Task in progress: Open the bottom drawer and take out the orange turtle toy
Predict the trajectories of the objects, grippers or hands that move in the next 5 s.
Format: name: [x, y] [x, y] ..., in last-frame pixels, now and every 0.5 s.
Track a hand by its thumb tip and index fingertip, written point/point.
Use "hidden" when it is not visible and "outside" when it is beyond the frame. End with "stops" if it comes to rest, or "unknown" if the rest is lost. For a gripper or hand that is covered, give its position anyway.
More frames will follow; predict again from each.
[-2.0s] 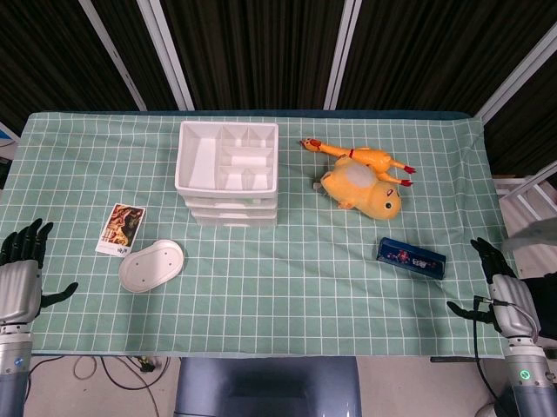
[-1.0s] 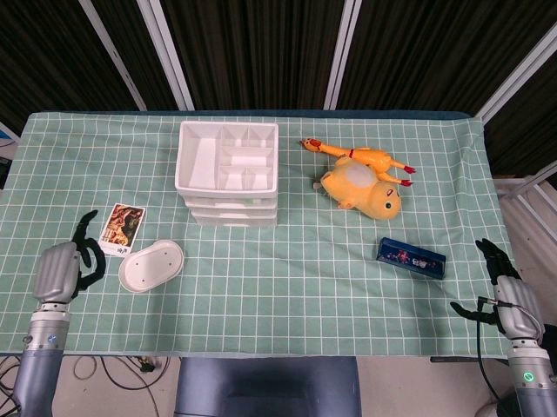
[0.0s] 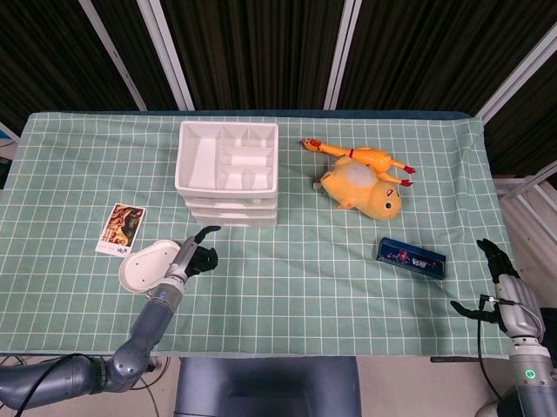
white plastic drawer cabinet: [228, 172] [228, 172] [228, 172] [228, 172] [230, 172] [238, 174] [239, 181] [240, 184] stops
clear bottom drawer: [235, 204] [235, 204] [235, 204] [235, 204] [237, 205] [243, 207] [244, 214] [244, 217] stops
left robot hand: [213, 250]/[219, 228] [226, 246]/[232, 226] [235, 245]/[241, 226] [241, 243]/[246, 226] [244, 240]/[250, 225] [248, 241]/[256, 228] [245, 249]/[254, 237] [241, 257]/[248, 242] [236, 260]/[244, 243] [228, 255]/[238, 233] [225, 255]/[234, 236]

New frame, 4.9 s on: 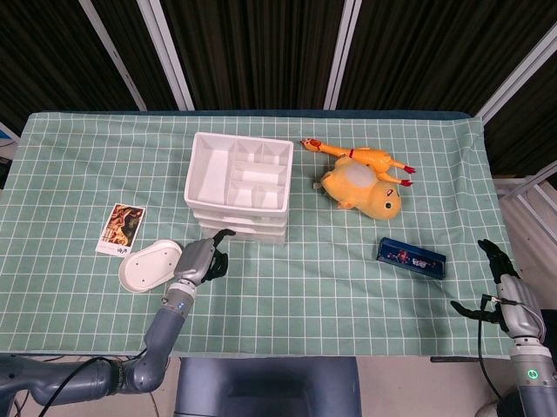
clear bottom drawer: [244, 219] [242, 225] [239, 239] [234, 254] [231, 259] stops
orange turtle toy: hidden [232, 223] [229, 233] [223, 246] [221, 250] [221, 250] [221, 250] [221, 250] [221, 250] [221, 250] hidden
left robot hand: [225, 255]/[235, 234] [222, 256]/[231, 243] [216, 264]/[225, 258] [211, 277]/[218, 270] [209, 276]/[214, 261] [206, 258]/[211, 241] [208, 259]/[212, 246] [211, 260]/[220, 243] [213, 258]/[221, 244] [219, 261]/[229, 250] [225, 262]/[237, 253]

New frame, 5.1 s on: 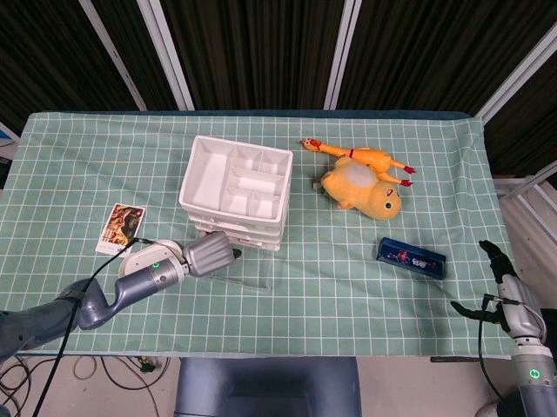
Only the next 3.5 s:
orange turtle toy: hidden hidden hidden [218, 261] [200, 302] [197, 306] stops
left robot hand: [226, 262]/[238, 254] [226, 263]/[238, 257] [227, 262]/[241, 255] [222, 274]/[238, 272] [205, 315]/[220, 314] [204, 314]/[214, 302] [179, 280]/[165, 267] [98, 294]/[89, 235]

